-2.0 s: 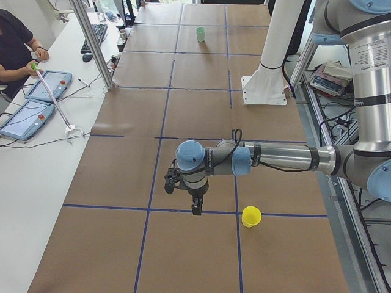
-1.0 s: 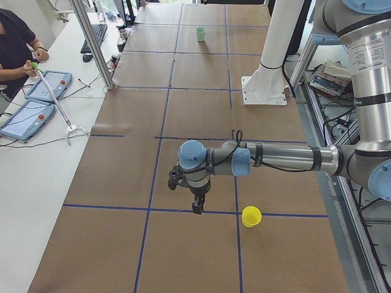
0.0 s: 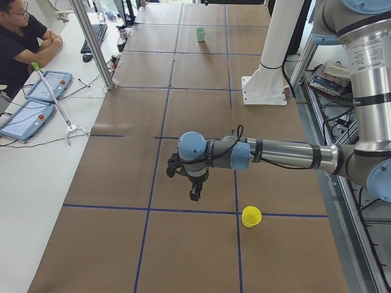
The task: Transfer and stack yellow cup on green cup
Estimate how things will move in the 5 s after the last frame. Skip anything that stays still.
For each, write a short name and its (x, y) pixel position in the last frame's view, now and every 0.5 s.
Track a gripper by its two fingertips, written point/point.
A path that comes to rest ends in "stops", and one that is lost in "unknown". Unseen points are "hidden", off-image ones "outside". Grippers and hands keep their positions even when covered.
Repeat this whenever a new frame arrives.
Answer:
robot's left gripper: (198, 197)/(204, 177) (202, 186)/(202, 167) (204, 183)/(198, 168) (207, 182)/(195, 171) (219, 183)/(202, 179) (238, 185)/(218, 187) (245, 194)/(226, 199) (247, 203)/(229, 210) (253, 209)/(236, 217) (260, 215)/(243, 224) (264, 221)/(247, 231)

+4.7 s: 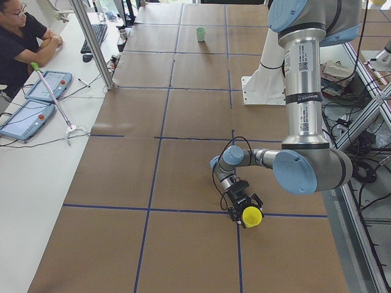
yellow cup: (252, 217) (254, 220) (243, 222) (232, 223) (215, 216) (185, 188) (154, 160) (145, 123) (157, 95) (173, 78) (184, 71)
robot's left gripper: (262, 218)/(246, 228) (264, 224)/(249, 233) (266, 231)/(254, 239) (249, 234)/(233, 238) (205, 230)/(190, 226) (164, 201)/(156, 192) (143, 164)/(141, 154) (139, 126)/(142, 118) (154, 105)/(160, 97) (171, 86)/(179, 81) (184, 78)/(192, 73)
robot's right gripper: (206, 6)/(203, 2) (206, 6)/(203, 2) (206, 6)/(203, 2) (207, 6)/(203, 2) (206, 5)/(202, 2) (204, 7)/(201, 4) (203, 10)/(200, 8) (199, 18)/(196, 17) (198, 32)/(195, 31) (195, 45)/(194, 42) (193, 49)/(193, 47)

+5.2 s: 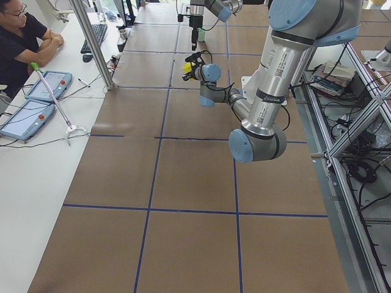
yellow cup: (188, 69) (193, 65) (196, 64) (200, 63) (203, 62) (204, 61) (205, 60) (205, 59) (204, 60) (201, 58) (193, 49)
robot's left gripper: (185, 76)/(194, 71) (190, 72)/(199, 68) (195, 70)/(204, 67) (197, 68)/(207, 64) (199, 68)/(209, 64) (201, 65)/(210, 60) stops
robot's right gripper: (194, 51)/(195, 49) (201, 53)/(202, 52) (202, 55)/(203, 53) (204, 57)/(205, 55) (205, 58)/(206, 56) (206, 59)/(207, 57) (208, 61)/(208, 60) (208, 60)/(208, 60) (207, 61)/(207, 60) (205, 61)/(205, 61) (194, 53)/(194, 53)

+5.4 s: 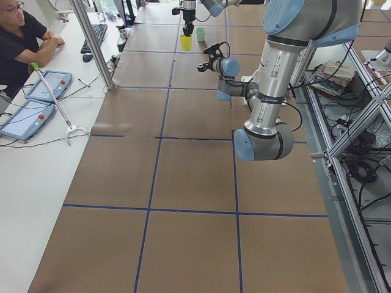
yellow cup: (186, 43) (189, 32) (193, 20) (195, 22) (197, 23) (199, 24) (200, 25) (201, 29) stops
robot's left gripper: (200, 66)/(212, 60) (201, 70)/(212, 61) (204, 72)/(214, 62) (205, 74)/(215, 63) (207, 75)/(216, 63) (207, 74)/(216, 63) (208, 74)/(217, 63) (208, 76)/(217, 65) (200, 91)/(207, 80) (183, 113)/(188, 101) (164, 132)/(173, 121)
robot's right gripper: (188, 44)/(189, 44) (189, 31)/(190, 31) (194, 23)/(195, 23) (197, 24)/(197, 24) (199, 25)/(200, 25) (202, 26)/(202, 26) (203, 27)/(203, 26) (201, 28)/(205, 24) (200, 23)/(204, 20) (199, 18)/(202, 14) (199, 12)/(201, 7)

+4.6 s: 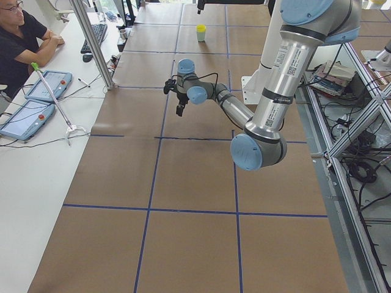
robot's left gripper: (181, 115)/(186, 104) (162, 135)/(171, 124) (157, 173)/(168, 156) (168, 196)/(176, 175) (183, 206)/(188, 184) (192, 207)/(195, 185) (191, 208)/(194, 186) (192, 208)/(195, 185) (192, 207)/(195, 185) (192, 206)/(195, 184) (192, 203)/(195, 181)
robot's right gripper: (199, 17)/(202, 13) (199, 11)/(201, 7) (198, 6)/(199, 1) (199, 5)/(200, 0) (199, 5)/(200, 0) (201, 6)/(202, 1) (205, 6)/(205, 1) (207, 6)/(206, 1) (206, 6)/(206, 2) (207, 7)/(207, 2) (209, 3)/outside

